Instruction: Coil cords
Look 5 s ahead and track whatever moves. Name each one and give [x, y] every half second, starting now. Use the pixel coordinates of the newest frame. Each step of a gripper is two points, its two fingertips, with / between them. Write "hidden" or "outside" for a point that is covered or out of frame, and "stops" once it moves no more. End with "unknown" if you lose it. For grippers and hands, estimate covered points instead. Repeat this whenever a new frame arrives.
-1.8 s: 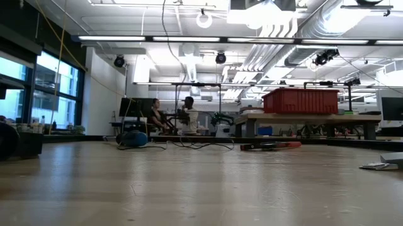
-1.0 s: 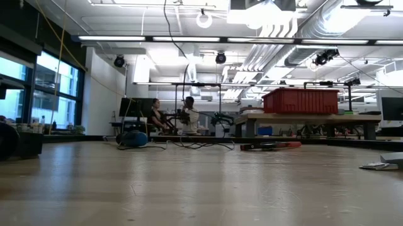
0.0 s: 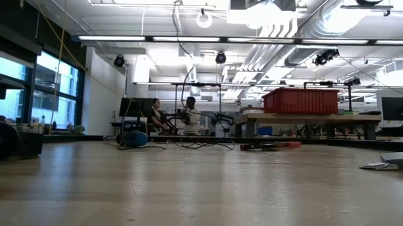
black cord: [187, 104] [211, 105] [199, 107] [154, 108] [161, 110] [164, 112] [183, 109] [182, 107] [187, 108] [190, 108] [193, 108]
gripper: outside outside [241, 10]/[244, 12] [265, 16]/[268, 18] outside [196, 14]/[201, 14] [198, 8]/[203, 9] [203, 7]/[207, 7] [203, 9]/[208, 9] outside outside

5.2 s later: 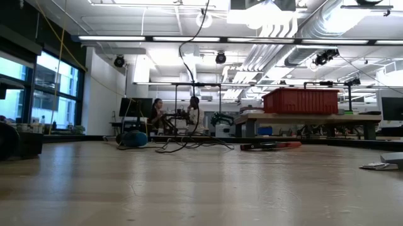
black cord: [194, 108] [197, 107] [200, 107] [203, 108] [197, 107] [183, 105] [181, 104] [187, 104] [173, 105] [189, 104] [191, 102]

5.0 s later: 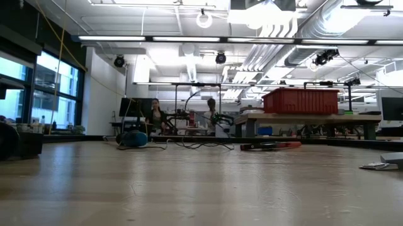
black cord: [191, 102] [193, 102] [185, 102] [176, 104] [178, 104] [193, 103] [194, 103] stops

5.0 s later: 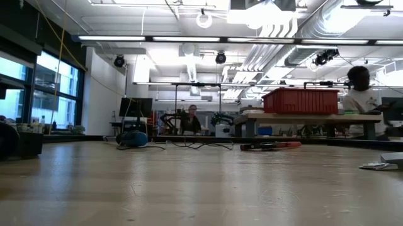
black cord: [196, 102] [198, 103] [196, 103] [194, 103] [194, 103] [203, 103] [212, 103] [213, 103] [202, 103] [192, 102] [190, 101]

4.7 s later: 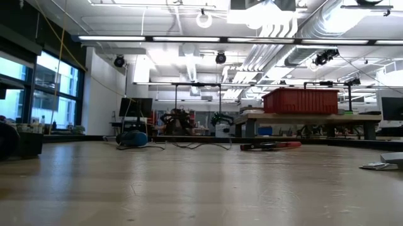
black cord: [188, 102] [191, 101] [191, 100] [190, 100] [190, 100] [192, 100] [192, 100] [196, 101] [204, 102] [202, 103] [194, 102]

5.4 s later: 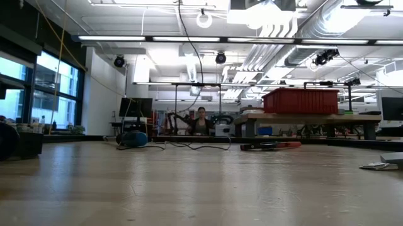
black cord: [191, 102] [189, 102] [186, 102] [171, 102] [167, 102] [166, 102] [165, 102] [168, 101] [176, 100] [186, 99] [196, 98]

